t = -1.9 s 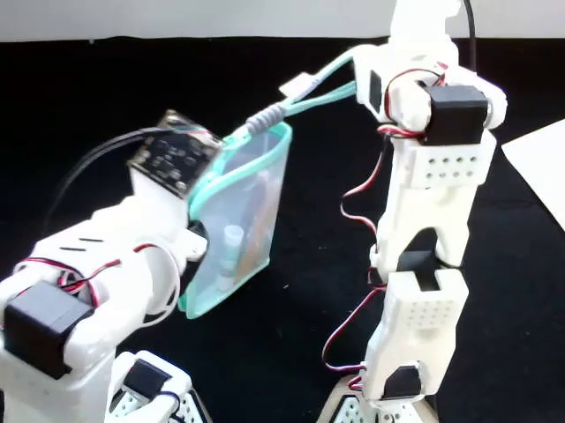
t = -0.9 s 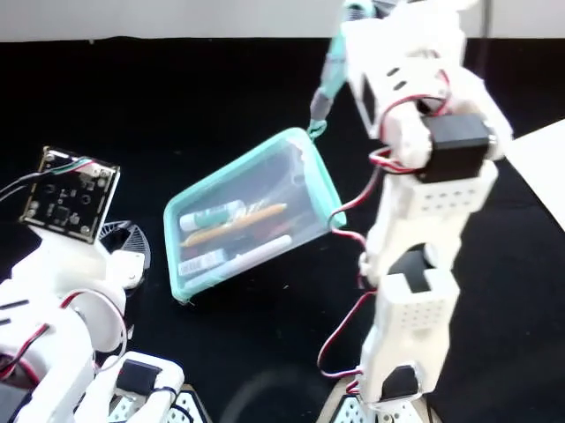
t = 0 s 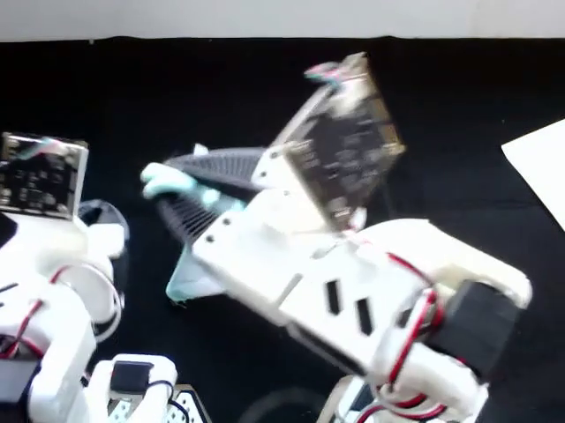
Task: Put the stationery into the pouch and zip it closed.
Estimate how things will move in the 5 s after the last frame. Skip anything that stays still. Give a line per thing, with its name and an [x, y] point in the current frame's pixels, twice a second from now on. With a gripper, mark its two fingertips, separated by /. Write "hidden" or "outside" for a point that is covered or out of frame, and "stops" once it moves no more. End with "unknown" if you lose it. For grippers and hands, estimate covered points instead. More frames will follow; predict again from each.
translucent mint zipper pouch with stationery: [240, 247] [224, 286] [216, 270] [217, 253] [218, 251] [217, 248] [217, 227] [222, 230] [246, 243] [273, 273] [284, 265]
left gripper: [97, 202]/[106, 204] [92, 205]/[101, 207] [81, 220]/[113, 217] [86, 230]/[136, 220] [150, 231]/[181, 225] [69, 210]/[84, 208] [67, 173]/[81, 174] [109, 196]/[126, 198] [169, 229]/[186, 235] [241, 272]/[251, 284] [270, 299]/[277, 309]
right gripper: [154, 179]/[164, 164] [184, 104]/[197, 90] [231, 32]/[244, 20] [246, 10]/[259, 1] [249, 9]/[261, 0] [256, 4]/[268, 0] [272, 0]/[284, 0] [272, 0]/[284, 0] [272, 0]/[284, 0] [267, 0]/[279, 0] [251, 0]/[264, 0]

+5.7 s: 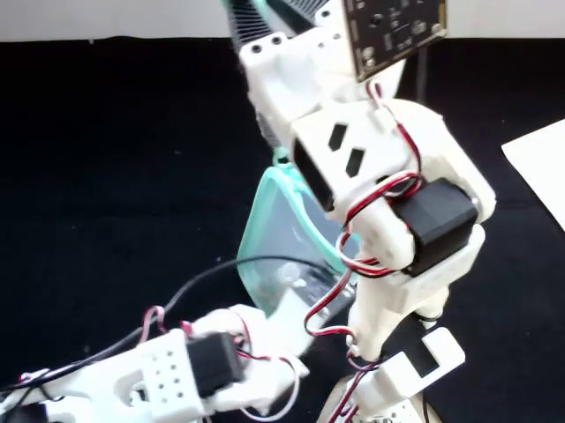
translucent mint zipper pouch with stationery: [298, 254] [292, 244] [282, 232] [280, 233] [279, 239] [279, 244] [277, 260] [276, 276] [275, 288] [276, 293] [277, 297]
left gripper: [309, 337]/[314, 345] [303, 311]/[312, 328] [302, 277]/[313, 297] [267, 256]/[278, 272] [223, 239]/[235, 249] [179, 221]/[191, 226] [180, 213]/[201, 227] [180, 204]/[210, 228] [171, 210]/[210, 239] [150, 236]/[195, 264] [153, 262]/[199, 296]
right gripper: [230, 0]/[243, 0] [221, 0]/[234, 0] [191, 17]/[204, 4] [195, 38]/[208, 21] [209, 59]/[222, 40] [223, 79]/[236, 60] [251, 101]/[264, 79] [278, 122]/[292, 97] [292, 133]/[307, 107] [286, 129]/[301, 103] [255, 110]/[270, 90]

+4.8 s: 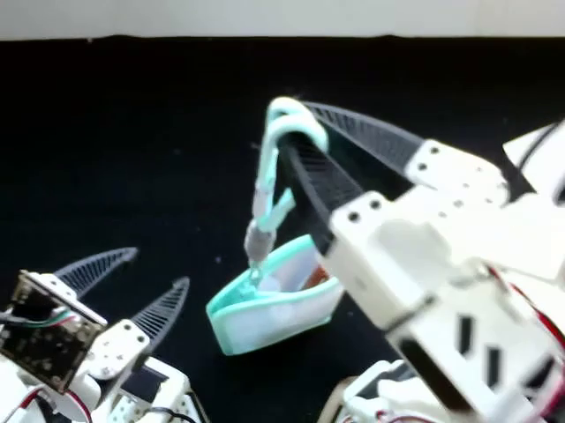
translucent mint zipper pouch with stationery: [277, 296] [277, 297] [277, 296] [277, 296] [277, 296] [278, 293] [272, 286] [259, 284] [248, 274] [235, 253] [228, 249]
left gripper: [137, 251]/[186, 279] [178, 275]/[217, 317] [209, 286]/[239, 332] [226, 280]/[251, 325] [243, 276]/[260, 318] [248, 275]/[265, 309] [242, 270]/[254, 289] [220, 269]/[231, 284] [209, 256]/[222, 273] [199, 237]/[213, 253] [196, 229]/[210, 245]
right gripper: [282, 126]/[298, 101] [248, 98]/[262, 80] [256, 93]/[270, 76] [255, 95]/[269, 78] [258, 97]/[272, 78] [267, 100]/[282, 81] [267, 100]/[282, 81] [262, 97]/[277, 84] [281, 117]/[296, 111] [347, 175]/[360, 171] [414, 223]/[427, 215]

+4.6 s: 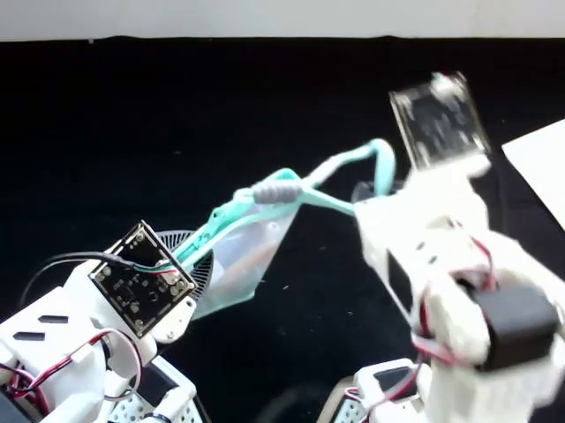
translucent mint zipper pouch with stationery: [232, 249] [227, 249] [231, 248] [219, 243] [220, 250] [222, 262] [217, 269] [214, 276] [209, 279] [201, 273] [195, 267]
left gripper: [197, 233]/[211, 249] [196, 228]/[210, 244] [212, 225]/[225, 244] [205, 220]/[218, 241] [205, 223]/[218, 242] [207, 228]/[221, 243] [202, 231]/[216, 243] [200, 240]/[219, 254] [197, 240]/[223, 259] [186, 228]/[206, 244] [173, 228]/[189, 241]
right gripper: [360, 187]/[373, 182] [427, 232]/[441, 223] [472, 227]/[484, 219] [474, 216]/[486, 207] [463, 148]/[477, 134] [400, 64]/[417, 46] [194, 70]/[210, 55] [131, 134]/[143, 118] [135, 136]/[147, 120] [158, 135]/[171, 122] [230, 122]/[243, 110]

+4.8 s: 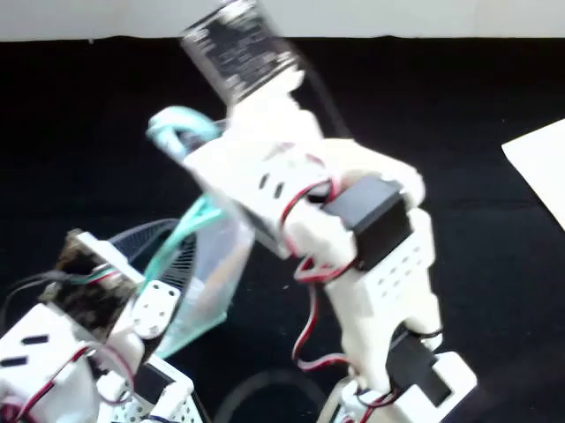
translucent mint zipper pouch with stationery: [196, 269] [194, 265] [195, 263] [246, 253] [350, 229] [375, 208] [363, 180] [279, 227] [252, 264] [245, 295] [244, 301]
left gripper: [179, 221]/[195, 234] [163, 237]/[180, 250] [150, 250]/[167, 263] [128, 264]/[142, 275] [112, 276]/[120, 280] [132, 268]/[140, 272] [138, 242]/[146, 245] [119, 235]/[127, 237] [123, 236]/[134, 238] [135, 238]/[147, 240] [125, 272]/[138, 273]
right gripper: [172, 135]/[185, 123] [316, 103]/[329, 92] [430, 84]/[445, 74] [472, 84]/[488, 73] outside [419, 82]/[433, 75] [271, 170]/[282, 162] [202, 235]/[211, 226] [240, 242]/[251, 234] [302, 238]/[315, 231] [345, 253]/[359, 247]

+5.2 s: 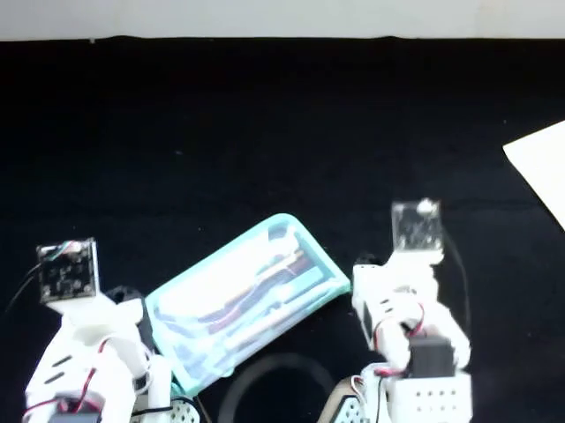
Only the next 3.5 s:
left gripper: [118, 288]/[132, 290] [99, 286]/[109, 283] [106, 302]/[115, 299] [113, 312]/[121, 308] stops
right gripper: [360, 261]/[374, 256] [352, 253]/[368, 248] [373, 297]/[385, 294] [391, 304]/[401, 303] stops

